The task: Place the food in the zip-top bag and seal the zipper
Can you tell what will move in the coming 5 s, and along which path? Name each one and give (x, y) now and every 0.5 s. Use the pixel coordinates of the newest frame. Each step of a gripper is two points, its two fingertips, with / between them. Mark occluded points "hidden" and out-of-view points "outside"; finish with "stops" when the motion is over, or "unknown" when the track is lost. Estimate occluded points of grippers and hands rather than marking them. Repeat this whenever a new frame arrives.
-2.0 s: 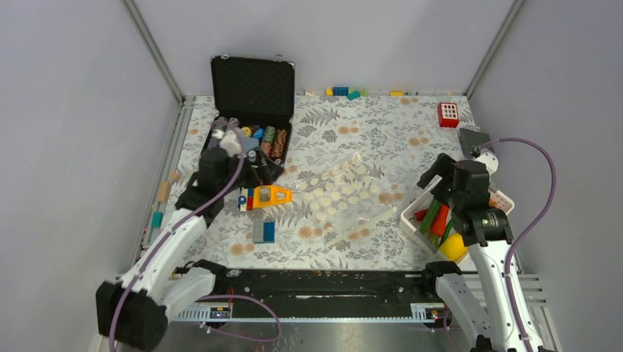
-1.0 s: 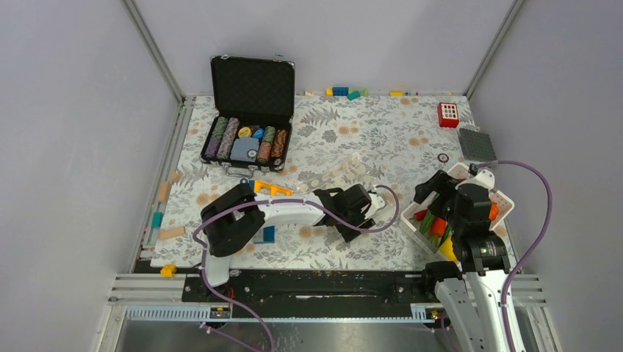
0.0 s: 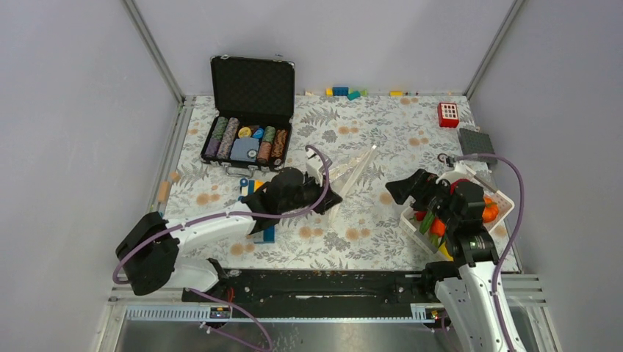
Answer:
clear zip-top bag: (341, 182) (348, 185) (348, 185) (350, 188) (352, 189) (354, 191) (355, 191) (357, 193) (358, 197) (353, 202) (348, 206)
left gripper: (342, 198)/(339, 202) (349, 204)/(346, 207) (352, 206)/(349, 209) (354, 210)/(352, 214) (355, 211)/(352, 214) (356, 211)/(353, 215) (358, 211)/(354, 214) (359, 212)/(356, 216) (361, 214)/(357, 219) (362, 209)/(354, 223) (362, 204)/(351, 225)
right gripper: (386, 185)/(399, 203) (362, 185)/(379, 202) (363, 181)/(378, 198) (365, 180)/(378, 196) (366, 183)/(379, 199) (367, 187)/(380, 202) (367, 188)/(379, 202) (368, 191)/(376, 199) (371, 191)/(376, 197) (364, 190)/(370, 198) (358, 190)/(364, 199)

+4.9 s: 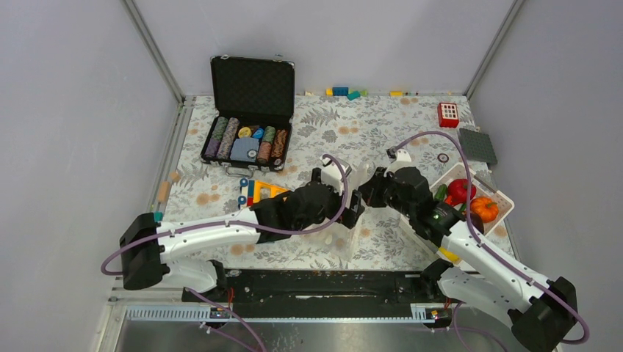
clear zip-top bag: (349, 206) (343, 208) (336, 189) (335, 183) (338, 182) (342, 183) (347, 186) stops
dark red fruit: (472, 223) (472, 223) (472, 223) (472, 223) hidden hidden (465, 222) (465, 221) (464, 220) hidden (421, 182)
left gripper: (362, 205)/(351, 227) (357, 198)/(351, 210) (322, 190)/(319, 195) (318, 181)/(315, 186) (325, 180)/(322, 185) (330, 183)/(328, 187) (333, 186)/(330, 190) stops
right gripper: (358, 190)/(364, 198) (360, 193)/(364, 201) (368, 186)/(373, 202) (356, 188)/(364, 201) (404, 195)/(417, 206) (448, 194)/(457, 205) (450, 190)/(462, 207) (449, 196)/(464, 213) (449, 200)/(466, 215) (449, 194)/(462, 211) (424, 182)/(436, 201)

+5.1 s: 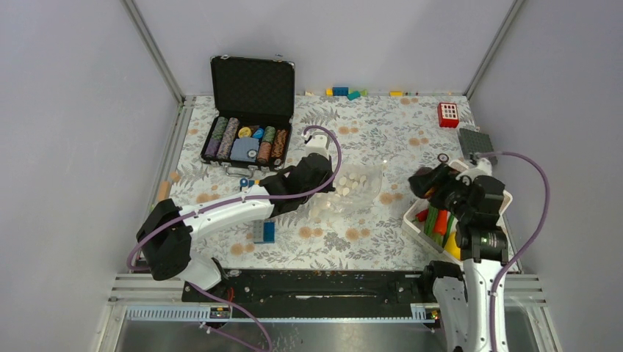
dark red fruit: (421, 182) (365, 187) (361, 175) (355, 181) (350, 187) (345, 193) (346, 194) (349, 196) stops
right gripper: (413, 177)/(424, 196) (362, 178)/(364, 199) (354, 167)/(357, 186) (383, 174)/(390, 192) (412, 180)/(423, 199) (436, 187)/(452, 205) (433, 192)/(451, 209) (433, 194)/(450, 211) (434, 192)/(449, 208) stops

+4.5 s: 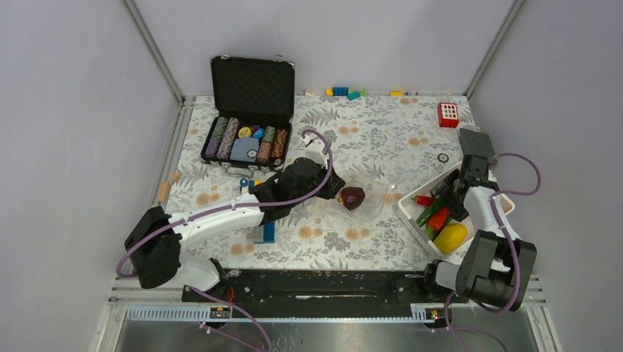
clear zip-top bag: (353, 197) (353, 197) (353, 198) (353, 199) (353, 200) (352, 201) (348, 203) (347, 203) (347, 203) (342, 205) (339, 206)
green cucumber: (435, 205) (433, 205) (433, 204) (434, 204) (420, 193) (381, 167) (352, 182) (342, 195) (340, 195) hidden hidden
left gripper: (346, 183)/(339, 192) (345, 183)/(339, 192) (345, 183)/(339, 192) (345, 184)/(339, 192) (344, 184)/(338, 193) (343, 185)/(338, 193) (341, 186)/(337, 193) (339, 189)/(334, 195) (337, 189)/(333, 195) stops
right gripper: (434, 193)/(449, 207) (434, 189)/(448, 204) (436, 187)/(449, 201) (441, 189)/(452, 201) (425, 179)/(435, 193) (373, 158)/(383, 177) (345, 176)/(353, 194) (339, 191)/(344, 208) (334, 193)/(341, 209) (331, 199)/(338, 213) (329, 205)/(336, 220)

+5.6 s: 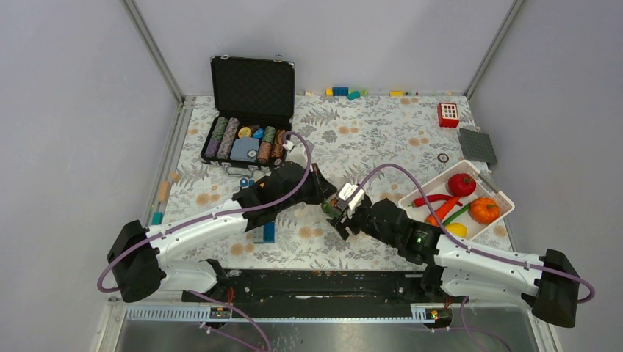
clear zip-top bag: (339, 206) (337, 207) (334, 208) (329, 208) (331, 209) (330, 211) (330, 213) (329, 209) (325, 202) (328, 207) (332, 207)
green cucumber: (338, 213) hidden hidden hidden (330, 220) (331, 225) (331, 228) (329, 222) (326, 211) (326, 215) (330, 215)
left gripper: (337, 189)/(331, 195) (331, 190)/(326, 196) (326, 192)/(321, 199) (317, 196)/(313, 203) (323, 197)/(317, 203) (322, 199)/(316, 205) (320, 201)/(314, 207) (318, 199)/(312, 205) (312, 196)/(308, 206) (319, 215)/(315, 229) (331, 216)/(325, 229)
right gripper: (328, 212)/(342, 235) (318, 208)/(332, 229) (317, 208)/(330, 226) (313, 209)/(325, 227) (321, 215)/(335, 240) (315, 215)/(327, 236) (310, 215)/(322, 232) (319, 209)/(331, 228) (366, 189)/(374, 209) (419, 187)/(434, 202) (422, 190)/(436, 207)

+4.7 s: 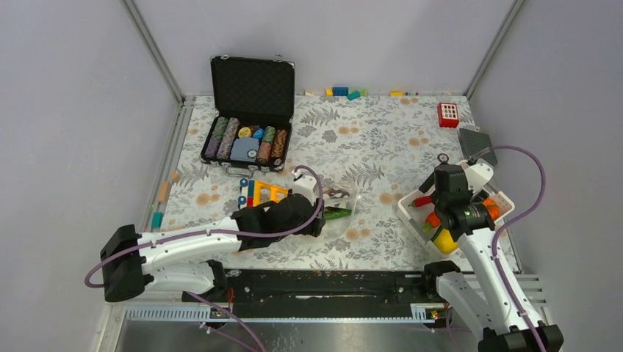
clear zip-top bag: (329, 206) (334, 208) (338, 210) (333, 201) (325, 179) (330, 182) (332, 185) (328, 188) (325, 191) (323, 194) (322, 196)
dark red fruit: (336, 197) (340, 200) (343, 203) (340, 193) (328, 172) (336, 175) (341, 177) (339, 179) hidden hidden (331, 188)
green cucumber: (327, 214) (332, 215) (337, 216) (338, 204) (328, 183) (332, 186) (336, 189) (328, 196) (323, 198) (322, 202) (321, 204)
orange carrot: (441, 211) (439, 211) (437, 211) (432, 209) (434, 211) (441, 210) (401, 176) (352, 171) (343, 172) (342, 178) (342, 182)
left gripper: (325, 220)/(318, 235) (335, 214)/(328, 225) (343, 208)/(337, 215) (328, 199)/(323, 206) (320, 185)/(316, 194) (327, 185)/(322, 192) (332, 185)/(327, 191) (333, 185)/(329, 192) (331, 186)/(327, 193) (329, 188)/(324, 195) (327, 189)/(322, 196)
right gripper: (422, 189)/(435, 203) (423, 191)/(437, 210) (424, 193)/(439, 216) (425, 198)/(437, 222) (430, 203)/(440, 223) (436, 203)/(443, 220) (392, 180)/(403, 200) (343, 179)/(357, 198) (333, 179)/(340, 199) (331, 186)/(339, 205) (330, 190)/(338, 209)

